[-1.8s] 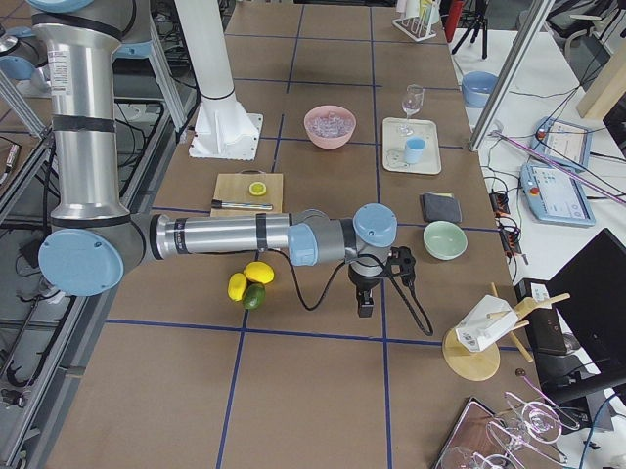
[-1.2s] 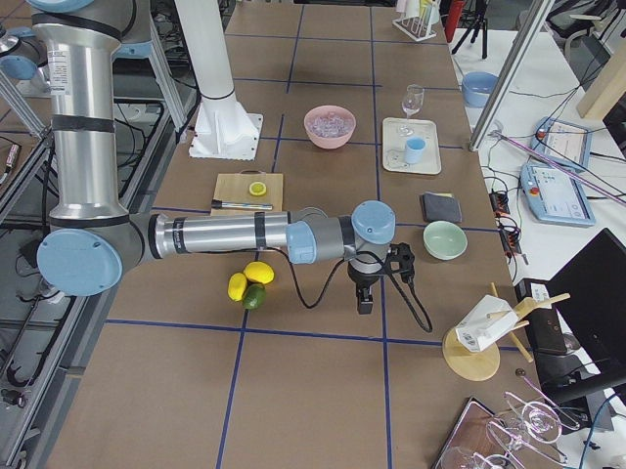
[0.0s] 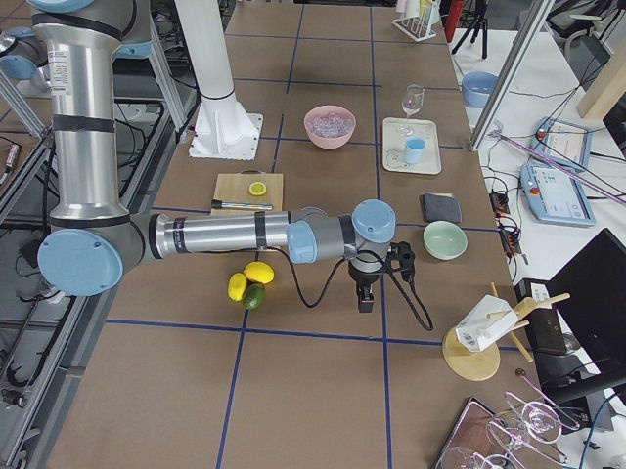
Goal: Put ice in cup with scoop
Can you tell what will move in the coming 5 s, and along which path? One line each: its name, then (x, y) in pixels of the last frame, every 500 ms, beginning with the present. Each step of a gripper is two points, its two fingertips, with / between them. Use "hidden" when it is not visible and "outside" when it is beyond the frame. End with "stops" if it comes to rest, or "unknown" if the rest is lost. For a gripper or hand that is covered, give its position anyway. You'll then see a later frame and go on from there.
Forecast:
robot's left gripper: outside (367, 4)/(357, 7) (360, 43)/(343, 43) (355, 80)/(336, 79) (340, 108)/(320, 106) (339, 113)/(318, 112) stops
robot's right gripper: (359, 275)/(362, 307) (360, 270)/(366, 301) (357, 259)/(364, 290) (354, 243)/(361, 273) (341, 225)/(346, 253) (331, 209)/(334, 236) (317, 209)/(316, 234) (307, 216)/(305, 239) (305, 221)/(303, 243) (305, 228)/(303, 242) (305, 232)/(304, 237)

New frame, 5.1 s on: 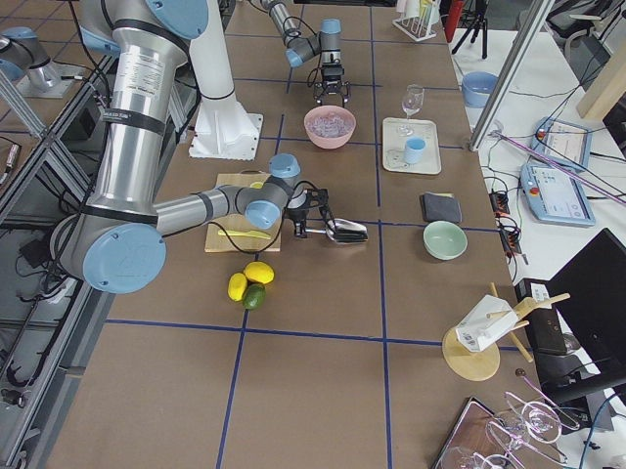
metal scoop: (339, 232) (340, 201) (340, 170) (340, 140) (338, 122) (332, 120) (329, 119) (328, 117) (326, 117) (324, 120) (323, 123)
robot's right gripper: (304, 232)/(304, 237) (307, 213)/(307, 218) (306, 179)/(309, 185) (315, 145)/(317, 150) (309, 131)/(313, 134) (306, 126)/(310, 128) (310, 116)/(315, 118) (316, 111)/(322, 113) (312, 113)/(318, 115) (310, 115)/(315, 117) (305, 116)/(310, 118)

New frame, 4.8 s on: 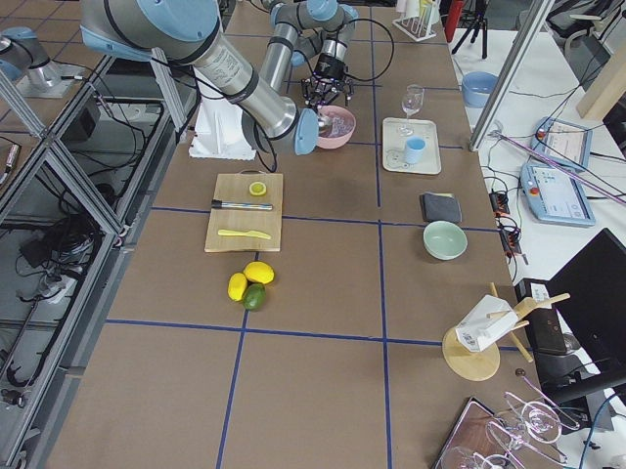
metal scoop: (323, 122) (322, 125) (322, 127) (322, 130) (323, 133) (323, 135) (322, 134) (322, 134) (322, 132) stops
robot's right gripper: (307, 115)/(312, 117) (305, 120)/(310, 122) (304, 131)/(309, 133) (304, 140)/(309, 143) (304, 148)/(309, 151) stops

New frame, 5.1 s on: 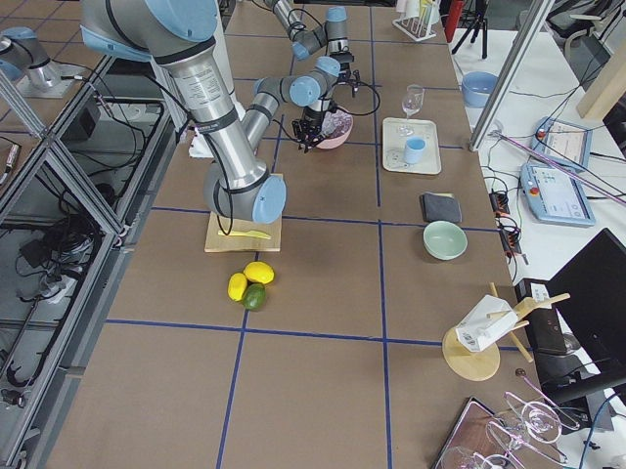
metal scoop: (323, 127) (322, 124) (322, 122) (322, 120) (322, 119) (326, 116) (344, 118) (365, 122) (382, 129) (397, 137) (398, 137)
clear ice cubes: (330, 122) (329, 120) (328, 118) (328, 116) (328, 114) (331, 112) (349, 114) (370, 118) (387, 124) (402, 133) (404, 133)
robot's right gripper: (300, 150)/(305, 152) (299, 148)/(304, 151) (299, 145)/(303, 147) (298, 141)/(303, 143) (299, 140)/(303, 143) (301, 137)/(306, 140) (311, 134)/(315, 137) (335, 140)/(339, 143) (359, 146)/(363, 150) (367, 151)/(371, 155) (367, 149)/(370, 152)

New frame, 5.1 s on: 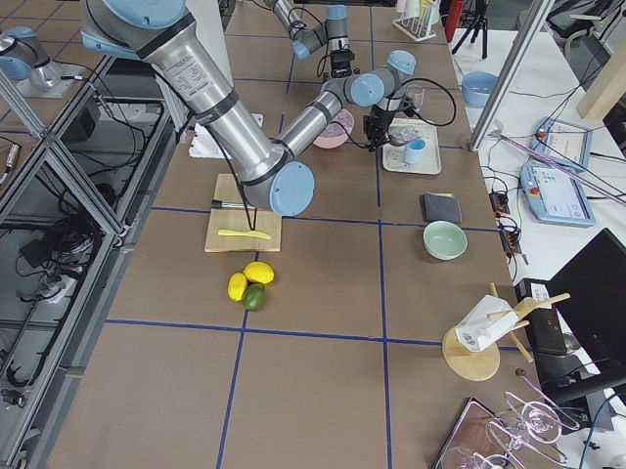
metal scoop: (398, 137) (397, 136) (396, 136) (396, 135) (396, 133) (396, 132) (396, 132) (394, 133) (380, 144) (375, 168) (369, 192)
clear ice cubes: (404, 133) (404, 133) (405, 133) (408, 135) (412, 138) (416, 141) (415, 143) (415, 145) hidden hidden hidden
robot's left gripper: (354, 98)/(333, 100) (354, 98)/(333, 100) (354, 98)/(333, 101) (354, 98)/(333, 101) (354, 98)/(333, 101) (354, 98)/(333, 101) (354, 98)/(333, 101) (354, 98)/(333, 101) (355, 96)/(335, 99) (361, 88)/(341, 91) (369, 78)/(350, 81)
robot's right gripper: (367, 148)/(370, 151) (367, 144)/(370, 147) (366, 142)/(369, 146) (367, 138)/(370, 142) (368, 136)/(371, 139) (370, 133)/(373, 137) (370, 133)/(374, 137) (368, 133)/(371, 136) (351, 148)/(354, 152) (341, 172)/(343, 177) (333, 197)/(333, 202)

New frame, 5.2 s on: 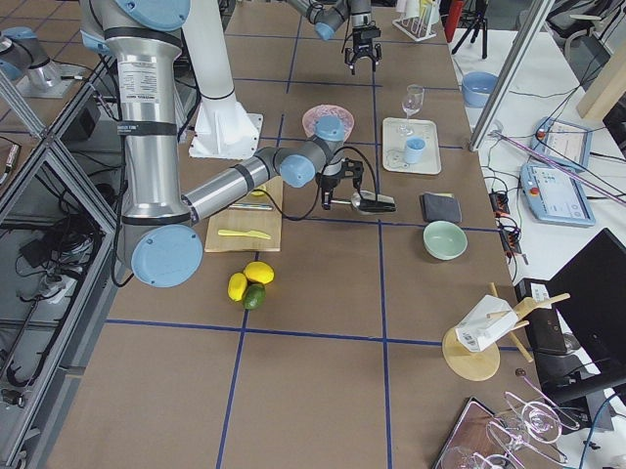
metal scoop: (367, 202) (349, 217) (344, 221) (341, 224) (338, 226) (337, 228) (336, 230) (335, 232) (335, 232) hidden hidden
robot's left gripper: (373, 73)/(354, 76) (381, 57)/(364, 62) (378, 48)/(361, 55) (377, 48)/(361, 54) (378, 47)/(361, 53) (379, 43)/(363, 50) (380, 41)/(363, 48) (380, 40)/(363, 47) (379, 39)/(363, 46) (376, 21)/(364, 30) (363, 3)/(355, 11)
robot's right gripper: (327, 204)/(326, 209) (309, 217)/(308, 222) (303, 221)/(302, 226) (303, 223)/(303, 228) (299, 228)/(299, 233) (297, 231)/(296, 236) (297, 232)/(296, 237) (298, 226)/(297, 237) (309, 216)/(306, 238) (325, 225)/(322, 250) (337, 254)/(337, 281)

